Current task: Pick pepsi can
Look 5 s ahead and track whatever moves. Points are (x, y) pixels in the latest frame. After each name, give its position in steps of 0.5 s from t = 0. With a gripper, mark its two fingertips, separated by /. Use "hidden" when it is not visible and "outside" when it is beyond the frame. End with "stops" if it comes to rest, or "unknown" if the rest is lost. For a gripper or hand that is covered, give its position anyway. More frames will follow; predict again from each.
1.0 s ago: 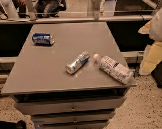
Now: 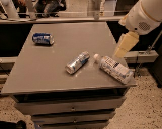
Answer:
blue pepsi can: (43, 39) (43, 39) (43, 39) (43, 39) (43, 39) (43, 39) (43, 39) (44, 38) (44, 37) (44, 36) (43, 34)
robot gripper: (115, 58)/(119, 22) (103, 56)/(110, 23) (91, 54)/(101, 24) (77, 51)/(90, 24) (58, 43)/(74, 22) (43, 42)/(59, 24) (37, 44)/(52, 26) (34, 47)/(48, 28) (34, 48)/(45, 31) (36, 44)/(45, 30) (38, 40)/(44, 29)

